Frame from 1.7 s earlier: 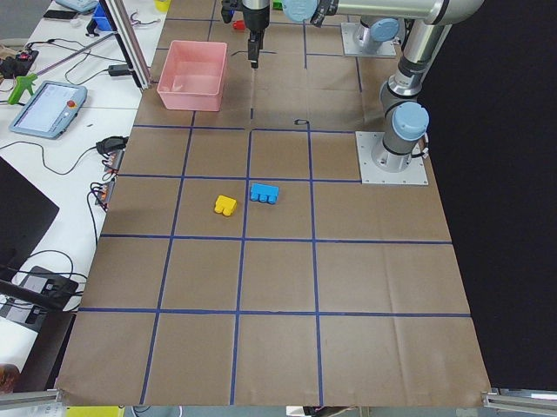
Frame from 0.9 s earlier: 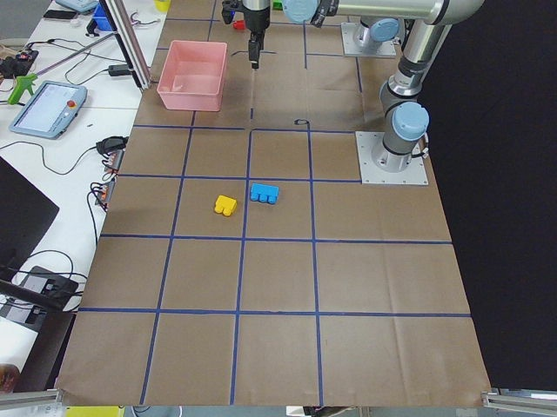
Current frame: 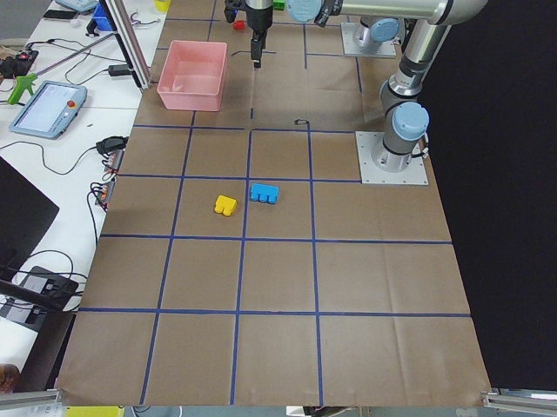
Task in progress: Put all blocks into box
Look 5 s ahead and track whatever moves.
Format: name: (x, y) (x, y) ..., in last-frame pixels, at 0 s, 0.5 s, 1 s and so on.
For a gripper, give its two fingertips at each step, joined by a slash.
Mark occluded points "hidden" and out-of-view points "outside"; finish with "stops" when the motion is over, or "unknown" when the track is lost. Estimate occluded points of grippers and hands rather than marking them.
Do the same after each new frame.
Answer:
robot's left gripper: (258, 68)/(262, 50) (253, 81)/(259, 63) (258, 129)/(265, 107) (270, 162)/(277, 139) (264, 183)/(270, 160) (253, 188)/(260, 166) (247, 192)/(257, 171) (251, 201)/(261, 182) (254, 202)/(263, 183) stops
robot's right gripper: (266, 1)/outside (266, 1)/outside outside outside outside outside outside (272, 2)/outside (276, 4)/outside stops

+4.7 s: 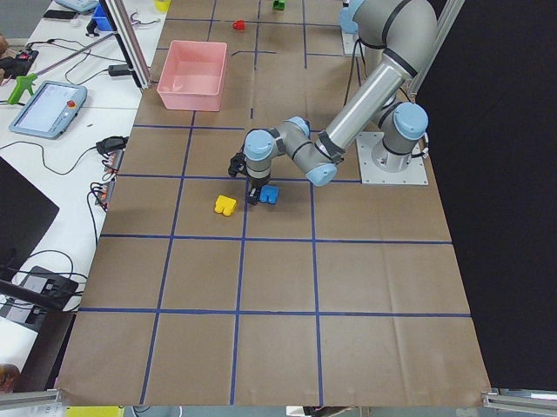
blue toy block: (264, 193) (258, 187) (252, 182) (242, 167) (216, 119) (201, 89) (197, 79) (195, 75) (196, 82) (198, 88) (199, 93)
green toy block: (278, 4) (278, 4) (278, 4) (278, 4) hidden hidden hidden hidden hidden hidden (211, 28)
robot's left gripper: (255, 202)/(263, 184) (256, 200)/(262, 187) (250, 197)/(256, 184) (228, 172)/(235, 158) (201, 127)/(204, 113) (193, 81)/(192, 68) (194, 71)/(192, 59) (190, 84)/(187, 72) (189, 80)/(186, 63) (187, 92)/(188, 74) (187, 145)/(194, 124)
robot's right gripper: (278, 6)/outside (279, 8)/outside (279, 7)/outside (280, 8)/(281, 2) (278, 2)/outside outside outside outside outside outside (209, 33)/(211, 32)

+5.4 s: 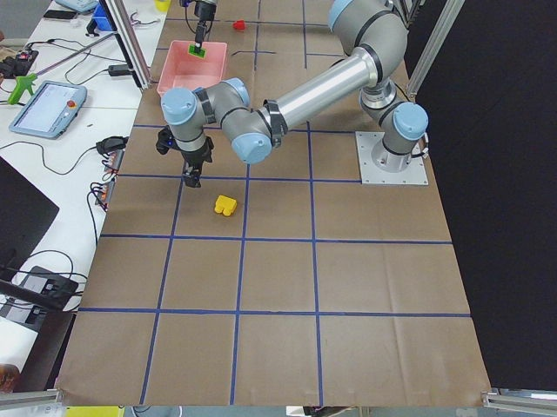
yellow toy block: (225, 205) (225, 205) (225, 205) (226, 205) (226, 206) (224, 205) (215, 175) (205, 136) (194, 97) (193, 75) (193, 69)
green toy block: (197, 51) (198, 60) (199, 70) stops
robot's left gripper: (199, 186)/(210, 164) (210, 197)/(222, 176) (214, 206)/(227, 186) (219, 213)/(231, 194) (222, 216)/(233, 197) (222, 214)/(230, 201) (213, 206)/(221, 193) (200, 169)/(207, 155) (195, 107)/(197, 94) (198, 75)/(196, 63) (194, 78)/(192, 67)
robot's right gripper: (198, 55)/(199, 53) (194, 56)/(195, 54) (197, 43)/(197, 39) (212, 2)/outside outside outside (238, 15)/(236, 4) (245, 25)/(243, 15) (244, 29)/(243, 19) (243, 30)/(241, 22) (243, 30)/(242, 26)

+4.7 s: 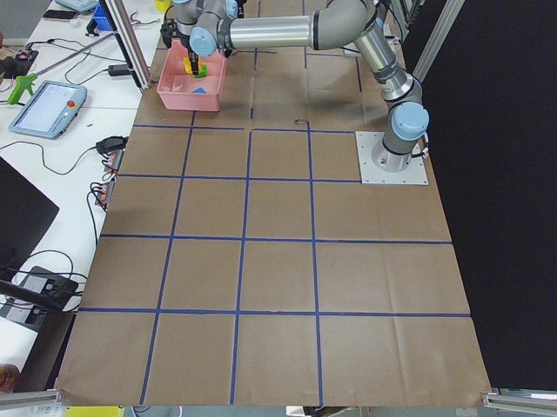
yellow toy block: (193, 66) (194, 71) (194, 77) stops
robot's left gripper: (196, 75)/(194, 63) (194, 78)/(192, 67) (188, 78)/(188, 61) (196, 75)/(200, 58) (233, 70)/(239, 53) (250, 69)/(258, 52) stops
robot's right gripper: (243, 31)/(242, 23) (242, 28)/(241, 24) (238, 14)/(237, 10) outside outside (199, 27)/(200, 26) (188, 49)/(189, 47) (190, 45)/(193, 42) (203, 24)/(205, 20) outside outside

